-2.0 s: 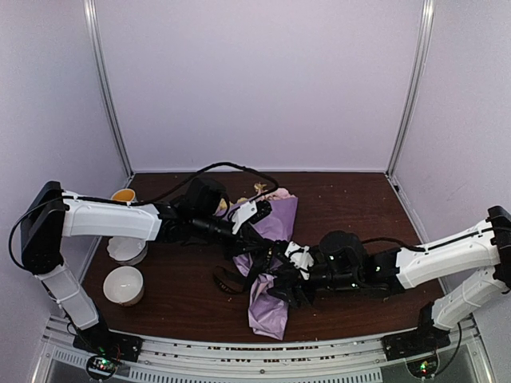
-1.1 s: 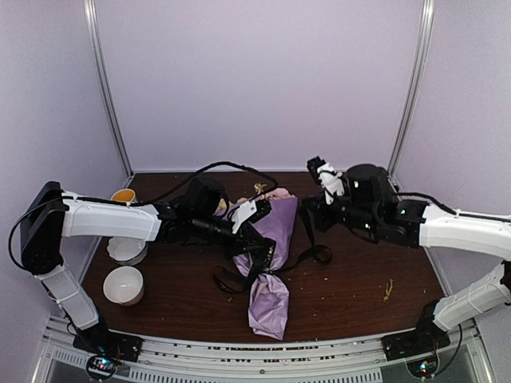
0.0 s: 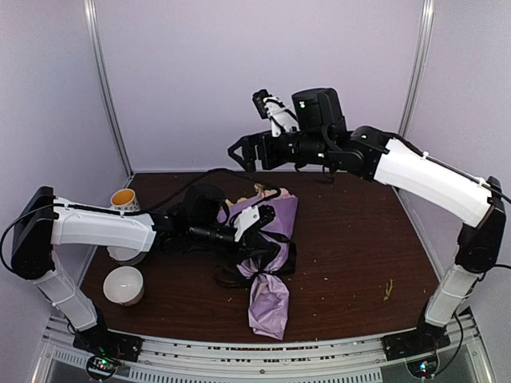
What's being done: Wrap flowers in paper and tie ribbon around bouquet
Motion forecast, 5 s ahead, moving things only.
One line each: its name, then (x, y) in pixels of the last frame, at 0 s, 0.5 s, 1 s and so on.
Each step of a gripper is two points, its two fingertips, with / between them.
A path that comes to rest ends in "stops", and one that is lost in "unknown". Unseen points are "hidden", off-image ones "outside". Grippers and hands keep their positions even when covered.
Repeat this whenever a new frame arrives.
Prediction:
black ribbon: (262, 266) (262, 266) (262, 264) (262, 264) (260, 263) (260, 263) (260, 263) (259, 260) (263, 265) (273, 270) (281, 280)
robot's left gripper: (273, 250)/(273, 250) (274, 248)/(274, 248) (274, 247)/(274, 247) (273, 250)/(273, 250) (238, 231)/(247, 243) (222, 231)/(233, 241) (230, 230)/(234, 234) (222, 235)/(222, 235) (251, 282)/(251, 282) (315, 295)/(315, 295) (333, 302)/(329, 317)
robot's right gripper: (231, 151)/(262, 141) (282, 233)/(288, 220) (276, 250)/(280, 240) (276, 245)/(276, 244) (278, 246)/(278, 246) (277, 246)/(277, 246) (278, 246)/(278, 246) (279, 235)/(279, 235) (277, 226)/(277, 226) stops

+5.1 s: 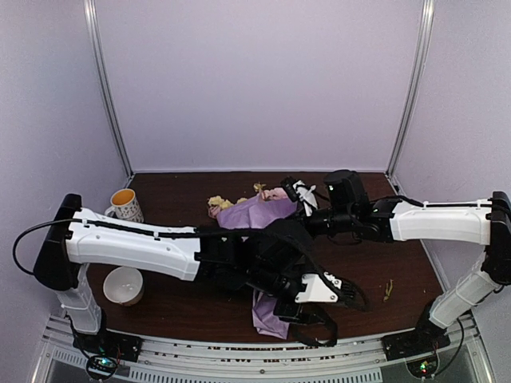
robot's left gripper: (331, 293)/(323, 323) (249, 242)/(256, 264) (257, 249)/(267, 274) (269, 252)/(273, 260) (267, 253)/(272, 266) (269, 258)/(271, 263) (267, 262)/(267, 262) (263, 262)/(263, 262) (263, 263)/(263, 263) (260, 258)/(262, 263) (258, 257)/(260, 263)
robot's right gripper: (276, 226)/(276, 226) (275, 230)/(275, 230) (264, 237)/(265, 237) (264, 249)/(264, 249) (261, 255)/(261, 255) (264, 251)/(264, 251) (274, 254)/(280, 240) (273, 263)/(277, 256) (267, 258)/(267, 257) (270, 258)/(270, 258) (272, 259)/(272, 258)

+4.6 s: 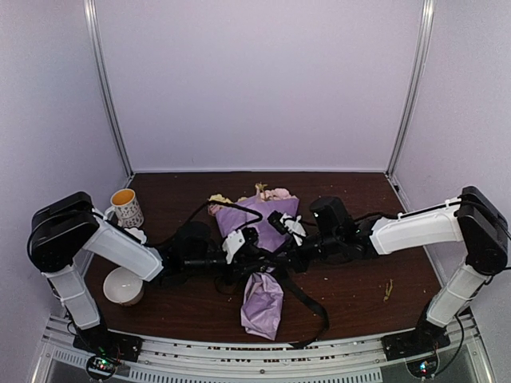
robot's right gripper: (270, 258)/(270, 258) (272, 258)/(272, 258) (271, 258)/(273, 256) (272, 254)/(274, 252) (270, 255)/(270, 255) (275, 265)/(275, 265) (277, 263)/(278, 261) (266, 259)/(270, 256) (263, 254)/(268, 251) stops

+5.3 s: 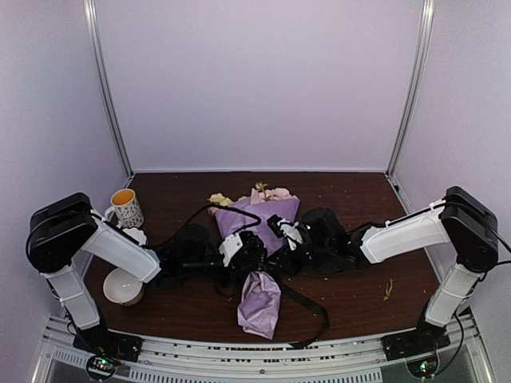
robot's right gripper: (265, 263)/(269, 260) (265, 271)/(269, 268) (265, 258)/(271, 254) (260, 251)/(262, 251) (267, 251)/(267, 251) (265, 269)/(267, 267) (275, 231)/(281, 226) (253, 239)/(256, 235) (253, 257)/(255, 254) (255, 261)/(256, 257) (255, 263)/(256, 259)

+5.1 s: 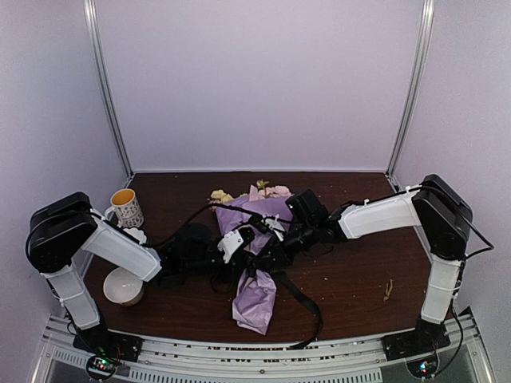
black ribbon: (277, 282) (278, 282) (278, 282) (278, 282) (278, 282) (278, 279) (276, 276) (275, 274) (273, 271) (271, 267) (272, 267)
robot's left gripper: (252, 256)/(252, 256) (253, 255)/(253, 255) (244, 243)/(252, 261) (252, 248)/(260, 267) (270, 246)/(274, 257) (247, 251)/(247, 251) (240, 254)/(240, 254) (233, 251)/(233, 251) (234, 257)/(234, 257) (220, 254)/(220, 254) (222, 257)/(222, 257)
robot's right gripper: (255, 262)/(256, 260) (258, 254)/(258, 254) (257, 252)/(257, 252) (258, 254)/(258, 253) (259, 254)/(259, 254) (262, 247)/(262, 247) (266, 243)/(267, 243) (278, 242)/(278, 242) (285, 246)/(285, 246) (307, 260)/(307, 260) (320, 263)/(320, 263)

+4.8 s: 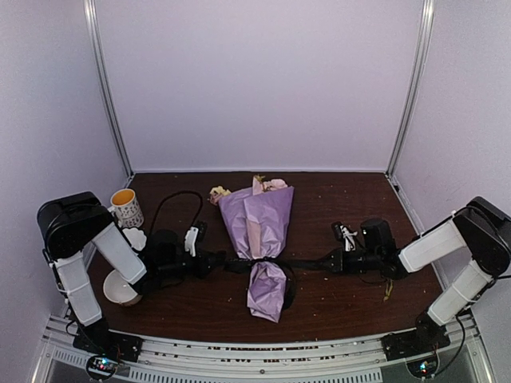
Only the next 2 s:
black ribbon: (272, 267) (272, 267) (261, 267) (255, 266) (255, 266)
robot's left gripper: (222, 257)/(222, 257) (221, 258)/(221, 258) (200, 239)/(217, 244) (157, 195)/(184, 204) (115, 204)/(143, 207)
robot's right gripper: (318, 263)/(318, 263) (319, 265)/(320, 265) (339, 225)/(361, 226) (369, 188)/(397, 186) (392, 195)/(419, 203)

